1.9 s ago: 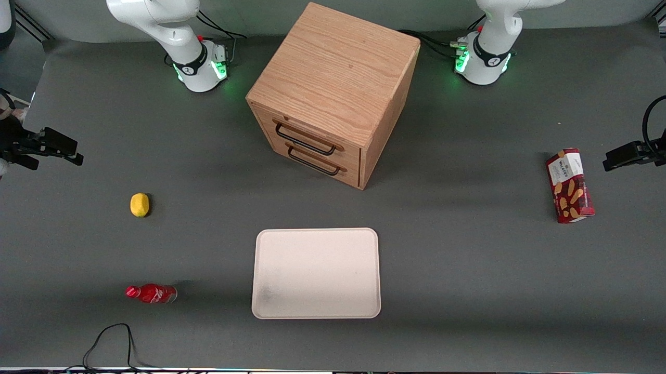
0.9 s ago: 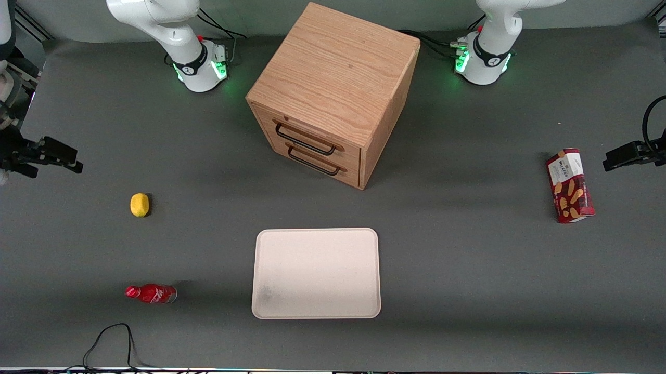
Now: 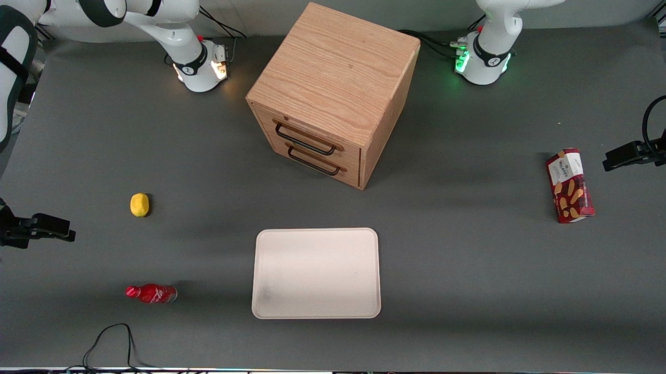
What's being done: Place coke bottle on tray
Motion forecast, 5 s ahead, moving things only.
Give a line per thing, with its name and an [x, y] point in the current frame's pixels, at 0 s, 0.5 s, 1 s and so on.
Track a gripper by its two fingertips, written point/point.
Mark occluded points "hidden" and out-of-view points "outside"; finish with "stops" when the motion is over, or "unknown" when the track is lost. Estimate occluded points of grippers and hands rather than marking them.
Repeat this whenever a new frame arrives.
red coke bottle: [154, 294] [154, 294] [154, 294] [154, 294] [154, 294] [154, 294] [154, 294] [142, 279] [116, 246] [90, 213] [165, 224]
gripper: [30, 243]/[73, 237] [38, 263]/[80, 256] [82, 292]/[119, 285] [108, 301]/[143, 295] [123, 297]/[155, 290] [127, 295]/[156, 289] [135, 295]/[146, 292] [125, 287]/[136, 284] [78, 244]/[91, 241] [58, 210]/[72, 206] [139, 221]/[153, 216]

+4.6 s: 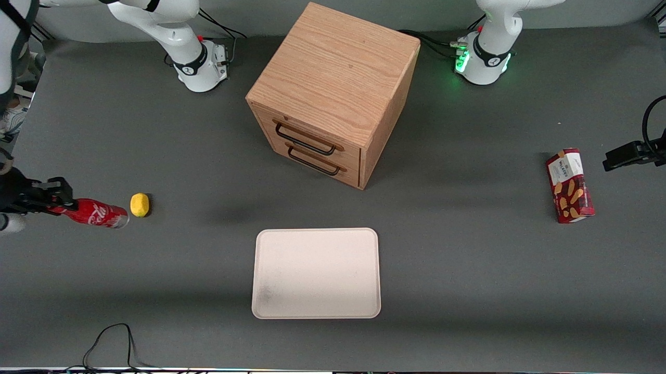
red coke bottle: [95, 213] [177, 225] [226, 225] [253, 260] [268, 280] stops
gripper: [64, 212]/[79, 208] [157, 222]/[171, 217] [210, 215]/[224, 211] [231, 254]/[244, 250] [253, 277]/[264, 274] [255, 280]/[266, 277] [237, 280]/[267, 271] [172, 213]/[214, 203] [71, 169]/[115, 162] [37, 163]/[80, 160] [41, 171]/[83, 168]

